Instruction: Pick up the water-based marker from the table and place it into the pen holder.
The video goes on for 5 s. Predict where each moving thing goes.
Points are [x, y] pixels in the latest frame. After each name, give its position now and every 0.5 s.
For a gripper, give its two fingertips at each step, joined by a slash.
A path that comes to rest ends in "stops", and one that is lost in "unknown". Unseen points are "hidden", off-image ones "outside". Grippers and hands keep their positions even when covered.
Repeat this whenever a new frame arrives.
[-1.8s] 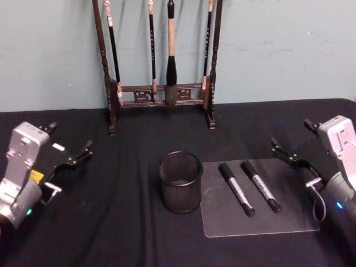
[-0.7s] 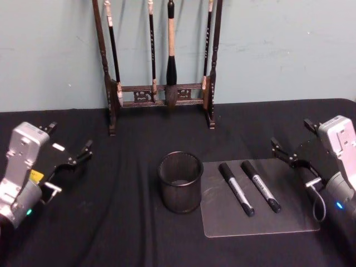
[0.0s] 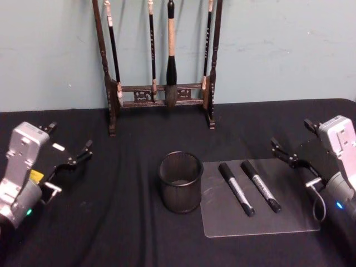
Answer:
robot's right gripper: [275, 141]/[307, 123] [275, 141]/[307, 123] [275, 141]/[307, 123] [269, 149]/[300, 137] [251, 162]/[280, 149] [243, 174]/[271, 161] [245, 179]/[273, 166] [245, 181]/[272, 167] [245, 183]/[272, 170] [245, 183]/[272, 170] [249, 181]/[268, 171]

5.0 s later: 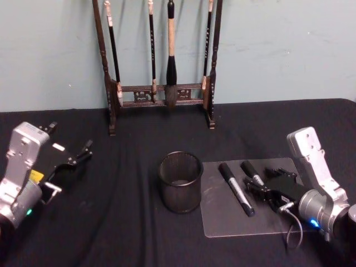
black marker with white label: [261, 186] [262, 185] [264, 175] [266, 163] [268, 151] [258, 136] [246, 124] [225, 120] [202, 117] [183, 121] [167, 129]
robot's right gripper: [249, 181]/[268, 171] [256, 178]/[263, 175] [258, 176]/[264, 173] [260, 158]/[267, 155] [263, 146]/[269, 143] [253, 127]/[259, 123] [238, 119]/[244, 114] [219, 116]/[225, 111] [193, 112]/[199, 106] [172, 115]/[178, 109] [159, 125]/[164, 119]

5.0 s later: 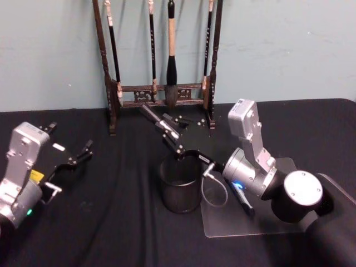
black marker with white label: [167, 129] [172, 150] [176, 171] [181, 175] [182, 176] [180, 174] stops
robot's right gripper: [159, 125]/[164, 119] [156, 128]/[162, 122] [154, 129]/[163, 120] [148, 136]/[169, 113] [152, 134]/[176, 108] [162, 131]/[186, 106] [189, 123]/[217, 100] [218, 121]/[249, 101] [228, 133]/[259, 117] [225, 145]/[255, 131] [219, 162]/[247, 148]

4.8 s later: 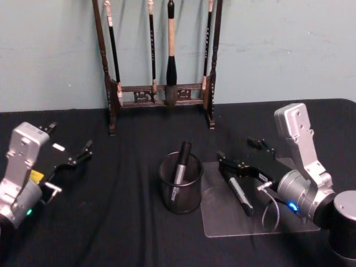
black marker with white label: [237, 189] [237, 189] [237, 189] [237, 189] [237, 189] [237, 189] [237, 189] [237, 189] [236, 189] [234, 188] [237, 173]
robot's right gripper: [221, 155]/[250, 141] [217, 169]/[246, 154] [217, 175]/[245, 160] [217, 180]/[245, 166] [218, 188]/[245, 173] [218, 190]/[245, 175] [218, 191]/[244, 176] [218, 191]/[244, 176] [224, 186]/[238, 179] [229, 185]/[234, 181] [232, 171]/[238, 168]

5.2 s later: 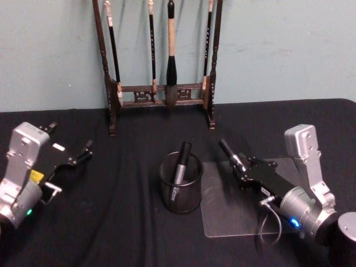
black marker with white label: [239, 164] [237, 154] [234, 145] [222, 136] [210, 131] [194, 131] [177, 134] [171, 136] [168, 137] [166, 137] [168, 154]
robot's right gripper: [234, 162]/[240, 160] [233, 148]/[239, 145] [230, 139]/[235, 136] [221, 126]/[227, 121] [199, 127]/[204, 122] [184, 126]/[189, 121] [168, 131]/[173, 126] [161, 132]/[167, 127] [160, 132]/[166, 127] [158, 134]/[163, 129] [156, 135]/[164, 127]

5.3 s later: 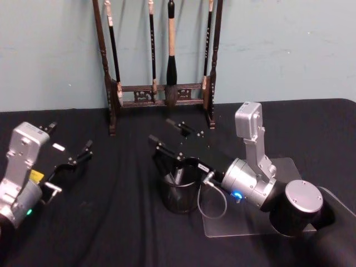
robot's right gripper: [152, 138]/[167, 124] [152, 142]/[176, 120] [169, 138]/[194, 117] [189, 133]/[216, 115] [210, 129]/[240, 116] [214, 139]/[244, 127] [214, 146]/[243, 134] stops

